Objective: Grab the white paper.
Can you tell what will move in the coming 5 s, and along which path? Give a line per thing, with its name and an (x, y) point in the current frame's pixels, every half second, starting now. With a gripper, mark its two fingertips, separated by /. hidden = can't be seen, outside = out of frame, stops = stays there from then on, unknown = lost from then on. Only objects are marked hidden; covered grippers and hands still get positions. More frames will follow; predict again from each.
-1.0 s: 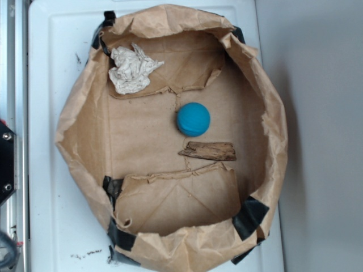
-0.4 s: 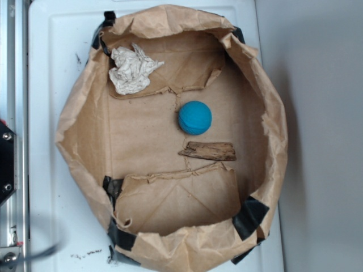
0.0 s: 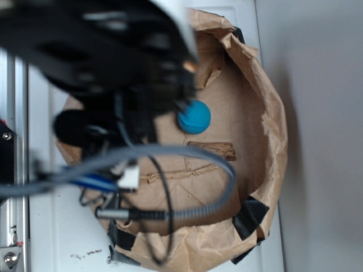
black robot gripper: (102, 76)/(173, 96) (127, 86)/(188, 111) (152, 95)/(204, 125) (155, 74)/(200, 103) (146, 63)/(189, 91) (143, 64)/(184, 91) (125, 68)/(162, 92) (120, 79)/(154, 102) (113, 84)/(145, 108) (107, 66)/(144, 90) (113, 58)/(149, 82)

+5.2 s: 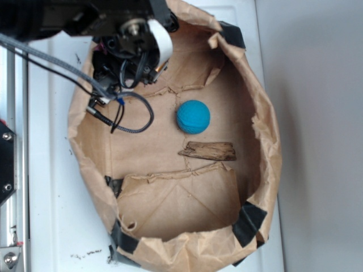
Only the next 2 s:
crumpled white paper: hidden hidden hidden (136, 88) (141, 94)
black robot gripper: (116, 56)/(151, 80) (120, 68)/(146, 86) (123, 76)/(143, 90) (123, 79)/(143, 92) (128, 84)/(151, 98)

